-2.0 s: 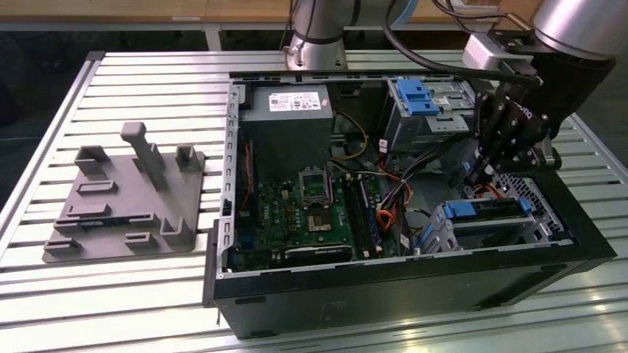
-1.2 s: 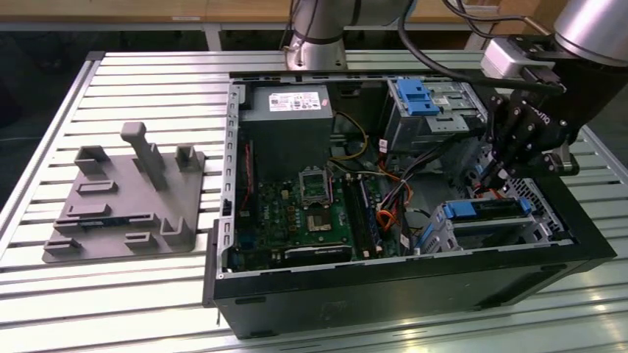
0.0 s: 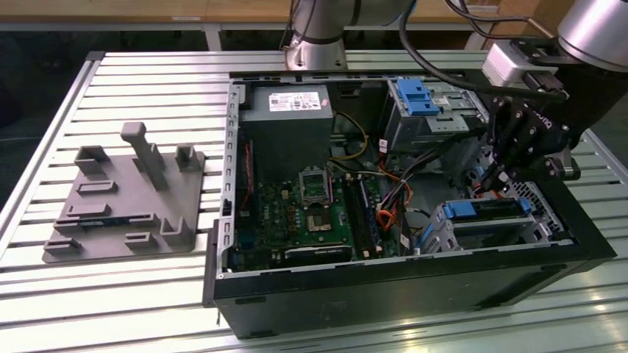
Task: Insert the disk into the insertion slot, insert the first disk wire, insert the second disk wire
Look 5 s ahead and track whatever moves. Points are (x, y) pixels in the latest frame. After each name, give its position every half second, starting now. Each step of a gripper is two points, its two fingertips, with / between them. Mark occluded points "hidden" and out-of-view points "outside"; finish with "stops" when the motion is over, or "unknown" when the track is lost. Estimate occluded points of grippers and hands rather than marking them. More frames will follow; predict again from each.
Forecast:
gripper: (488, 184)/(490, 186) (489, 186)/(491, 188) (491, 188)/(493, 191) (493, 191)/(494, 194) (491, 191)/(493, 194) (491, 191)/(493, 194) (492, 191)/(494, 194) stops

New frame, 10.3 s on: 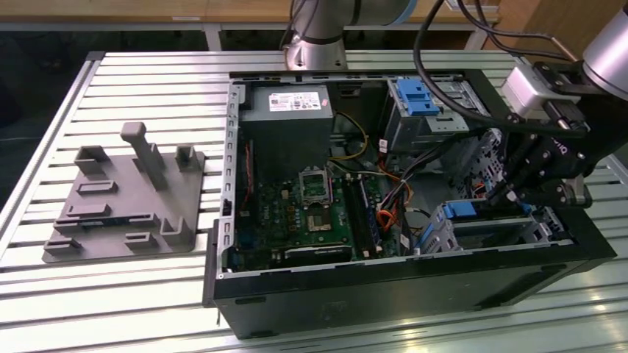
gripper: (496, 200)/(497, 203) (494, 198)/(495, 201) (494, 199)/(495, 202) (493, 200)/(495, 203) (493, 201)/(494, 204) (493, 202)/(494, 205) (491, 201)/(494, 206) (490, 194)/(498, 210) (498, 184)/(507, 200) (508, 174)/(516, 188) (522, 168)/(523, 168)

